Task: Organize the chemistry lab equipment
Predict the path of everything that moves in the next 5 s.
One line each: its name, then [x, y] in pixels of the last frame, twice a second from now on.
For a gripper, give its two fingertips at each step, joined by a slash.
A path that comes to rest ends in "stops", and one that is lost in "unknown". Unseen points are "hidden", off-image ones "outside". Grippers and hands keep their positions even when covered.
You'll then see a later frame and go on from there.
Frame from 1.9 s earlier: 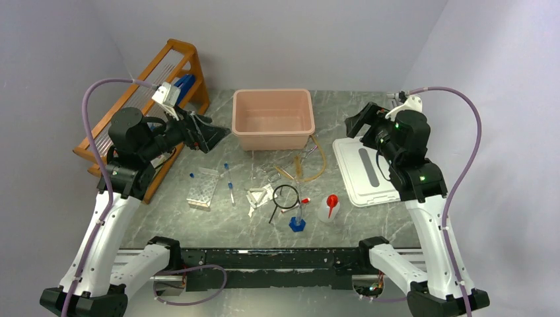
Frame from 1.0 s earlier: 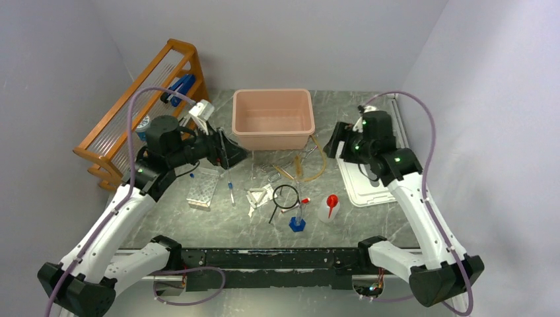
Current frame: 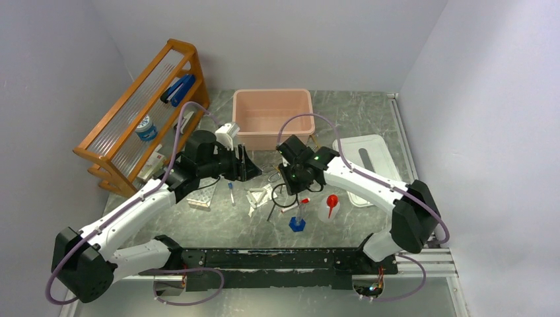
black wire ring tripod: [283, 200] [283, 195] [280, 173] [272, 131] [263, 108] [254, 115] [256, 115] [257, 115] [256, 113] [249, 111] [248, 110]
robot's left gripper: [250, 169]/[261, 171] [248, 170]/[258, 172] [237, 160]/[248, 161] [207, 136]/[222, 133] [220, 132]/[238, 130] [225, 130]/[243, 129] [225, 130]/[242, 129] [224, 131]/[241, 130] stops
robot's right gripper: [289, 193]/[293, 191] [291, 188]/[292, 188] [283, 168]/[284, 167] [278, 100]/[280, 99] [260, 110]/[261, 110] [257, 115]/[258, 116] [256, 109]/[269, 114] [264, 106]/[272, 108] [265, 113]/[267, 114] [257, 110]/[260, 110] [258, 104]/[269, 107]

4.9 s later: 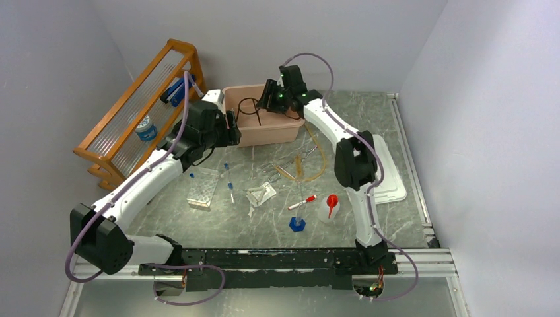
wash bottle with red nozzle: [330, 208] [330, 208] [330, 208] [328, 207] [322, 186] [312, 149] [298, 119] [279, 108] [273, 112] stops
robot's left gripper: [223, 135]/[240, 134] [220, 132]/[242, 133] [216, 140]/[238, 141] [217, 146]/[238, 146] [217, 147]/[238, 147] [218, 148]/[238, 148] [218, 138]/[239, 137] [221, 140]/[242, 139] [221, 141]/[241, 140] [219, 140]/[240, 139] [221, 135]/[242, 134]
robot's right gripper: [257, 106]/[267, 109] [297, 112]/[317, 116] [327, 174]/[351, 180] [321, 203]/[341, 207] [320, 200]/[338, 204] [318, 174]/[335, 178] [286, 105]/[303, 106] [271, 106]/[285, 105] [269, 112]/[283, 110] [265, 103]/[283, 101] [269, 107]/[286, 106]

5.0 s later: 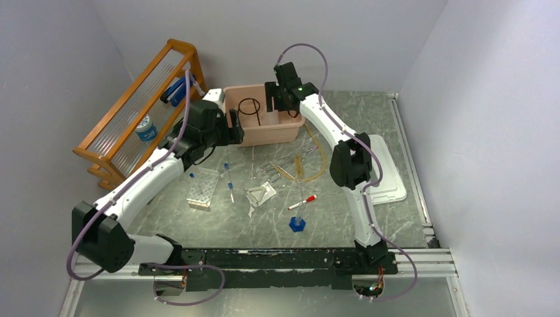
wash bottle with red nozzle: [273, 112] [282, 120] [277, 125] [277, 124] [277, 122] [275, 117] [275, 114] [272, 109] [273, 103] [275, 107] [277, 120]
robot's left gripper: [222, 133]/[243, 132] [223, 127]/[242, 124] [223, 127]/[242, 124] [225, 123]/[244, 121] [225, 121]/[244, 119] [229, 119]/[248, 117] [246, 120]/[263, 116] [262, 117]/[273, 115] [266, 111]/[272, 110] [266, 110]/[273, 110] [273, 122]/[281, 122]
robot's right gripper: [270, 109]/[286, 107] [277, 129]/[289, 128] [269, 126]/[285, 128] [273, 120]/[289, 126] [272, 123]/[283, 127] [273, 103]/[285, 108] [278, 101]/[287, 111] [271, 96]/[276, 108] [270, 90]/[277, 107] [287, 88]/[302, 98] [303, 107]/[321, 114]

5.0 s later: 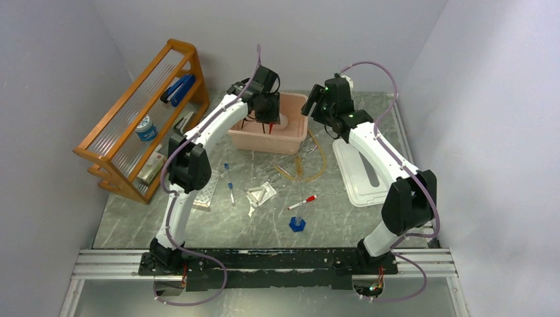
black wire ring tripod: [254, 116] [255, 116] [257, 115] [259, 114] [258, 114] [257, 115] [242, 114] [241, 114] stops
wash bottle with red nozzle: [277, 121] [277, 123] [282, 119] [289, 117] [281, 120] [273, 122] [254, 121] [253, 120] [259, 107] [261, 111] [263, 116]
pink plastic bin: [268, 121] [270, 121] [272, 120] [274, 119] [273, 120] [272, 120] [254, 118] stops
robot's left gripper: [273, 124]/[281, 124] [275, 127]/[282, 127] [278, 124]/[285, 123] [285, 119]/[293, 118] [284, 120]/[291, 120] [268, 131]/[275, 133] [250, 129]/[258, 131] [251, 128]/[258, 129] [253, 116]/[261, 118] [253, 118]/[260, 121] [250, 118]/[255, 124]
robot's right gripper: [304, 108]/[321, 116] [308, 110]/[326, 117] [310, 110]/[328, 117] [311, 111]/[329, 117] [306, 116]/[323, 121] [305, 118]/[322, 122] [304, 118]/[320, 122] [299, 116]/[315, 119] [272, 103]/[286, 103] [269, 125]/[280, 109] [265, 126]/[266, 107]

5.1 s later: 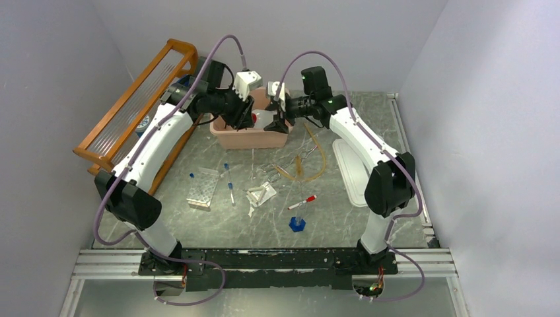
wash bottle with red nozzle: [263, 119] [259, 125] [257, 129] [254, 113] [248, 105] [248, 103] [249, 104] [248, 103] [240, 108] [230, 118] [229, 120]
robot's left gripper: [250, 119]/[255, 125] [249, 121]/[253, 127] [247, 122]/[254, 130] [221, 92]/[243, 90] [220, 102]/[238, 91] [227, 94]/[242, 84] [238, 94]/[246, 90] [242, 95]/[249, 92] [235, 93]/[244, 92] [230, 109]/[239, 110] [230, 113]/[238, 113]
robot's right gripper: [264, 128]/[265, 112] [259, 137]/[258, 121] [258, 140]/[258, 126] [253, 123]/[260, 109] [246, 112]/[256, 102] [244, 110]/[255, 100] [247, 112]/[257, 103] [246, 110]/[257, 101] [242, 120]/[258, 102] [261, 121]/[277, 105] [262, 122]/[277, 108]

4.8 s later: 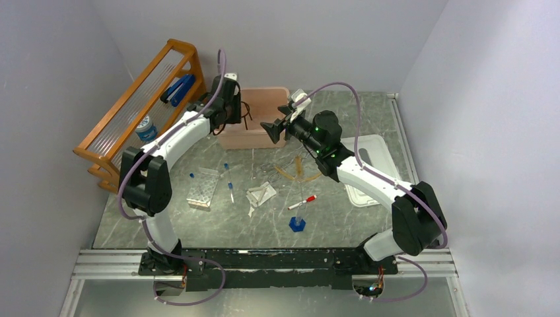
graduated cylinder with blue base: [298, 219] [298, 219] [298, 219] [298, 219] [298, 219] [298, 219] [298, 219] [298, 219] [300, 218] [302, 216] [297, 166]
robot's left gripper: [231, 116]/[239, 117] [227, 111]/[235, 111] [227, 121]/[235, 120] [226, 120]/[235, 120] [219, 116]/[236, 114] [215, 98]/[234, 97] [233, 126]/[248, 131] [283, 184]/[289, 199] [307, 209]/[309, 222] [311, 207]/[312, 212] [298, 151]/[300, 154]
robot's right gripper: [262, 122]/[277, 108] [261, 124]/[277, 111] [262, 125]/[278, 112] [264, 125]/[280, 114] [261, 118]/[278, 108] [270, 118]/[289, 113] [297, 172]/[316, 171] [316, 173]/[332, 183] [316, 177]/[330, 188] [317, 173]/[331, 184] [312, 145]/[326, 146]

